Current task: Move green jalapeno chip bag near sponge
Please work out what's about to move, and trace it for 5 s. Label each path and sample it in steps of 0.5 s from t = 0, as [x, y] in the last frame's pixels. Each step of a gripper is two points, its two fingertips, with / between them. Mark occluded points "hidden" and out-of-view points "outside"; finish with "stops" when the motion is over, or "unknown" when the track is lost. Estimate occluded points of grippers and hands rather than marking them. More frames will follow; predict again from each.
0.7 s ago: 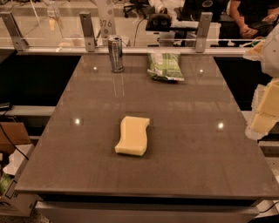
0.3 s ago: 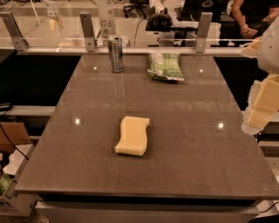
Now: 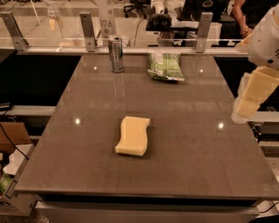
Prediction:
robot gripper: [237, 120]/[239, 97] [219, 105]/[222, 85] [202, 95]/[205, 78] [186, 88]/[189, 73] [175, 83]/[179, 70] [168, 81]/[173, 69] [163, 81]/[168, 69] [160, 82]/[165, 70] [159, 80]/[164, 71] [163, 75]/[165, 71] [168, 74]/[170, 71]

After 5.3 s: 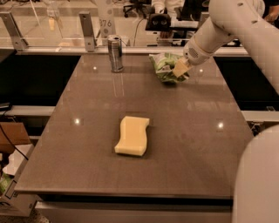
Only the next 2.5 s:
green jalapeno chip bag: [169, 68] [170, 73] [165, 81] [159, 89] [153, 96] [151, 102]
robot gripper: [172, 74]/[173, 72] [174, 80]/[175, 78] [172, 89]/[172, 86] [169, 98]/[169, 95] [166, 106]/[166, 103] [164, 112]/[164, 108]

